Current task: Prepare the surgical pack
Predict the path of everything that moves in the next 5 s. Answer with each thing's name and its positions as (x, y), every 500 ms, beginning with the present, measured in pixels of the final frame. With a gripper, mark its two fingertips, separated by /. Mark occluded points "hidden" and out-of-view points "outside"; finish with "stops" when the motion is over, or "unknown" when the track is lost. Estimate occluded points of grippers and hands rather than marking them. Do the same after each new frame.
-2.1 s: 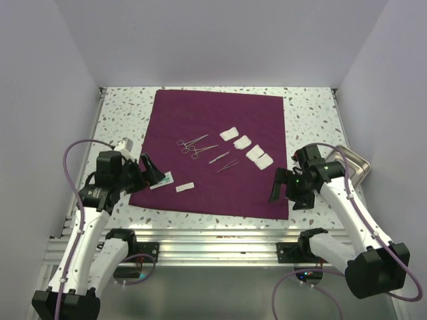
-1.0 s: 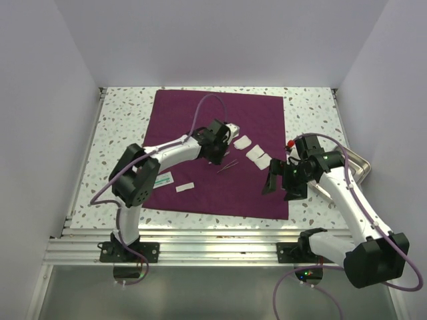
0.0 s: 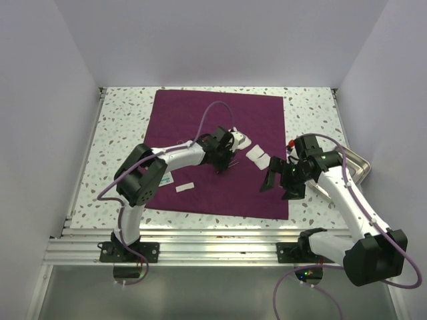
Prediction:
thin steel tweezers: (228, 166) (230, 165) (238, 168) (240, 174) (245, 173) (266, 173) (309, 175) (322, 178) stops
robot's left gripper: (223, 166)/(226, 168) (226, 168)/(226, 168) (240, 166)/(240, 166) (239, 175)/(239, 175) (240, 175)/(240, 175) (227, 159)/(235, 162) (214, 151)/(222, 154) (211, 146)/(220, 150) (213, 146)/(220, 150) (218, 152)/(225, 156) (226, 151)/(226, 151)
robot's right gripper: (261, 190)/(281, 198) (260, 188)/(279, 196) (246, 166)/(257, 174) (245, 161)/(253, 168) (244, 167)/(248, 170) (290, 153)/(290, 153) (340, 165)/(340, 165) (329, 173)/(333, 175) (318, 160)/(329, 165) (301, 160)/(313, 164) (274, 158)/(286, 163)

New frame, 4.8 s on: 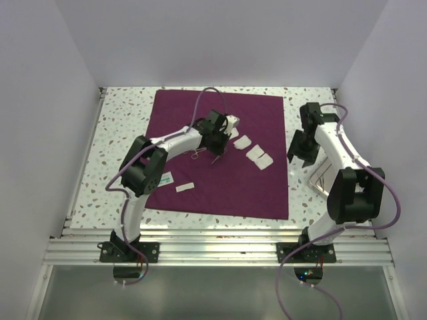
flat steel scalpel handle: (219, 157) (232, 159) (234, 165) (230, 162) (232, 159) hidden hidden (329, 182) (334, 187) stops
robot's left gripper: (222, 153)/(222, 153) (235, 155)/(235, 155) (236, 161)/(236, 161) (234, 159)/(234, 159) (236, 149)/(236, 149) (233, 150)/(236, 147) (200, 135)/(211, 134) (198, 143)/(210, 146) (206, 143)/(214, 147) (193, 137)/(198, 140) (196, 134)/(201, 137)
robot's right gripper: (291, 162)/(302, 166) (249, 146)/(262, 154) (235, 151)/(248, 158) (240, 148)/(253, 155) (220, 162)/(232, 166) (228, 163)/(228, 163) (287, 166)/(288, 167) (325, 180)/(331, 184) (307, 163)/(322, 169) (288, 174)/(302, 180) (286, 174)/(301, 179)

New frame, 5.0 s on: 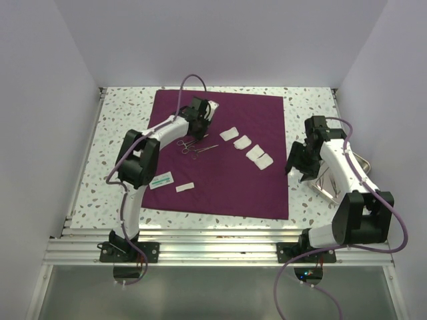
robot's left gripper: (196, 134)/(201, 137) (199, 136)/(202, 138) (198, 135)/(199, 135) (198, 135)/(198, 135) (198, 137)/(199, 138) (181, 150)/(183, 150) (174, 149)/(176, 149) (176, 150)/(178, 150) (177, 149)/(179, 149) (178, 151)/(180, 151) (180, 151)/(180, 151)
robot's right gripper: (286, 174)/(301, 179) (283, 172)/(297, 178) (269, 169)/(283, 173) (249, 163)/(263, 166) (218, 159)/(230, 165) (217, 156)/(230, 162) (218, 157)/(231, 163) (217, 158)/(230, 163) (217, 158)/(230, 163) (217, 158)/(230, 163) (205, 152)/(218, 157)

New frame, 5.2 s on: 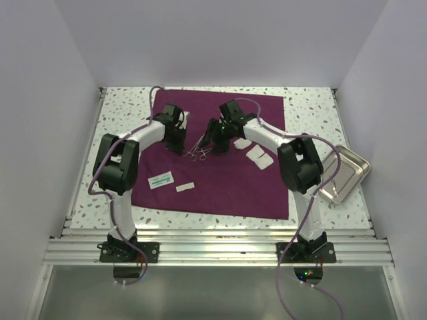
robot's left gripper: (182, 153)/(182, 153) (181, 153)/(181, 153) (184, 149)/(184, 149) (181, 151)/(186, 151) (206, 145)/(212, 148) (221, 144)/(225, 148) (218, 143)/(223, 147) (220, 145)/(220, 145) (216, 142)/(216, 142) (205, 145)/(209, 147) (198, 148)/(201, 149)
robot's right gripper: (201, 147)/(211, 152) (197, 142)/(204, 146) (191, 143)/(200, 148) (196, 147)/(204, 151) (248, 136)/(257, 141) (255, 153)/(264, 157) (258, 156)/(267, 160) (255, 156)/(264, 161) (223, 159)/(233, 164) (220, 153)/(228, 158) (222, 157)/(231, 161)

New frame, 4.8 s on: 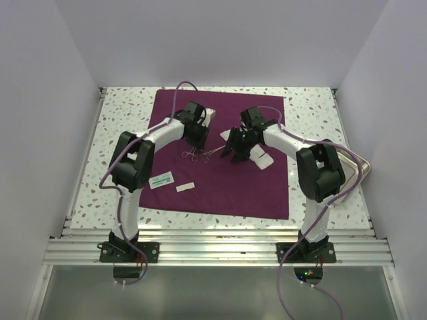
ring-handled steel clamp: (211, 153) (211, 153) (212, 154) (212, 155) (213, 156) (213, 156) (213, 156) (213, 156) (214, 158) (235, 159) (257, 160)
robot's left gripper: (200, 147)/(203, 148) (197, 150)/(200, 151) (199, 151)/(199, 151) (202, 151)/(202, 151) (200, 152)/(204, 153) (181, 145)/(189, 146) (169, 147)/(178, 147) (166, 147)/(175, 147) stops
robot's right gripper: (222, 156)/(231, 161) (223, 157)/(232, 161) (219, 155)/(227, 160) (212, 148)/(218, 154) (217, 150)/(224, 155) (221, 135)/(230, 139) (219, 147)/(227, 150) (219, 147)/(224, 150) (221, 150)/(221, 150) (216, 150)/(216, 150) (232, 148)/(232, 148)

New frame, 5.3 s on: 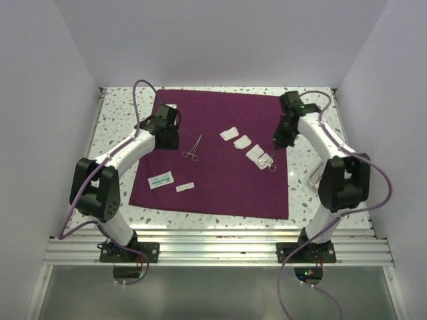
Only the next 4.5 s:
ring-handled steel clamp: (270, 160) (325, 170) (335, 173) stops
robot's left gripper: (166, 147)/(174, 147) (171, 151)/(180, 151) (175, 151)/(187, 153) (184, 151)/(187, 152) (196, 155)/(201, 156) (195, 157)/(198, 157) (199, 159)/(199, 159) (199, 163)/(199, 163) (199, 160)/(199, 160) (198, 159)/(198, 159)
robot's right gripper: (277, 148)/(277, 148) (339, 158)/(339, 158) (335, 160)/(344, 165) (263, 133)/(274, 135) (262, 148)/(272, 150) (260, 149)/(270, 151) (238, 150)/(247, 153) (214, 146)/(221, 150) (203, 147)/(209, 152) (197, 153)/(203, 158)

